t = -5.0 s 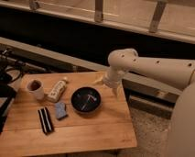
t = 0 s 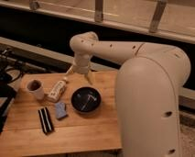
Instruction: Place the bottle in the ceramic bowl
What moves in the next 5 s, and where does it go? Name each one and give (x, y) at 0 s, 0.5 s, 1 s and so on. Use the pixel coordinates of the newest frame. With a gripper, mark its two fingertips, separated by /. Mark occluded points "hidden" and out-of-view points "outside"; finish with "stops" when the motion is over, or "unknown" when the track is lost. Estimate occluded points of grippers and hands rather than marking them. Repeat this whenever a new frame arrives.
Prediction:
robot's right gripper: (69, 78)/(91, 84) (65, 77)/(87, 83) (62, 78)/(85, 83) (66, 77)/(80, 80) (70, 75)/(72, 75) (65, 75)/(73, 77) (57, 76)/(76, 81) (54, 79)/(73, 85) (51, 83)/(71, 88) (47, 87)/(67, 91) (52, 86)/(71, 91)

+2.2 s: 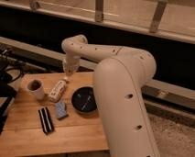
white labeled bottle: (58, 90) (58, 90) (58, 90) (58, 90) (58, 90) (58, 90) (57, 91) (58, 91) (57, 89) (56, 86) (56, 86)
robot's right gripper: (69, 76)/(70, 76) (63, 74)/(75, 78) (54, 77)/(74, 83) (52, 80)/(72, 86) (48, 85)/(68, 90) (48, 86)/(68, 91) (52, 89)/(72, 92) (56, 88)/(67, 90) (60, 87)/(62, 87) (59, 83)/(60, 84) (58, 85)/(59, 85)

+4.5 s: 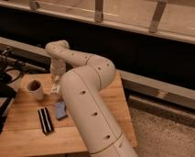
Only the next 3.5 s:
robot's right gripper: (59, 83)/(60, 84) (58, 85)/(59, 85) (58, 84)/(59, 84) (59, 82)/(60, 82) (57, 73)/(58, 73) (54, 72)/(61, 73) (51, 73)/(63, 74) (50, 72)/(68, 75)

